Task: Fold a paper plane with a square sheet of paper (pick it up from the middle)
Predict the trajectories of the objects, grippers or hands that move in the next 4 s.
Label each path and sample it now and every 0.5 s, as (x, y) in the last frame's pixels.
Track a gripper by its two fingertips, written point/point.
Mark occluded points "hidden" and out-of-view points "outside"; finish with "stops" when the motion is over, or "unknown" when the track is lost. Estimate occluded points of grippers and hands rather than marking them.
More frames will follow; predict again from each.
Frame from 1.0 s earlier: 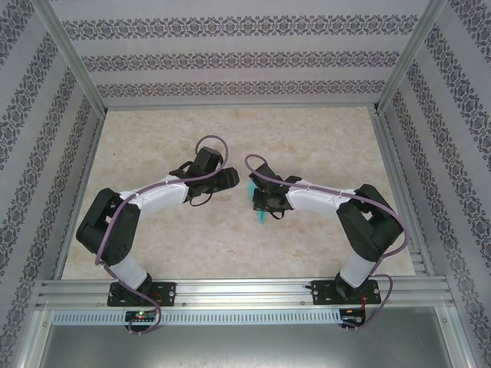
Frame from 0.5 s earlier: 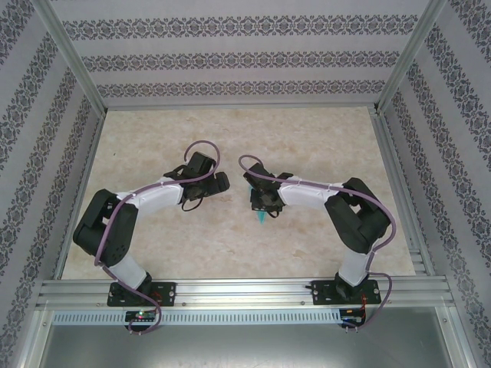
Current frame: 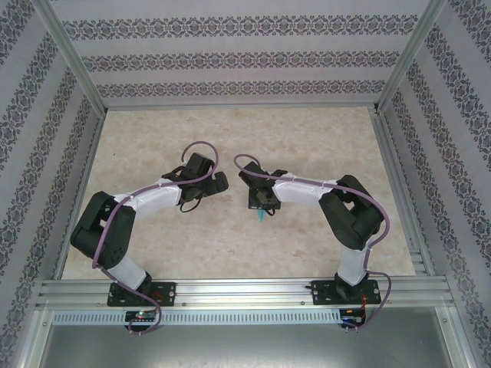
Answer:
turquoise paper plane: (257, 196) (258, 188) (258, 179) (256, 169) (255, 165) stops
robot's left gripper: (197, 192)/(221, 183) (190, 194)/(214, 184) (191, 194)/(214, 185) (189, 195)/(213, 185) (185, 192)/(209, 182) (146, 172)/(172, 161) (125, 187)/(152, 178) (137, 174)/(164, 172) (146, 170)/(172, 171)
robot's right gripper: (261, 204)/(261, 204) (260, 192)/(261, 192) (260, 193)/(261, 193) (257, 178)/(258, 178) (251, 175)/(259, 175) (297, 140)/(325, 148) (335, 174)/(363, 181) (331, 159)/(359, 164) (328, 161)/(355, 165)

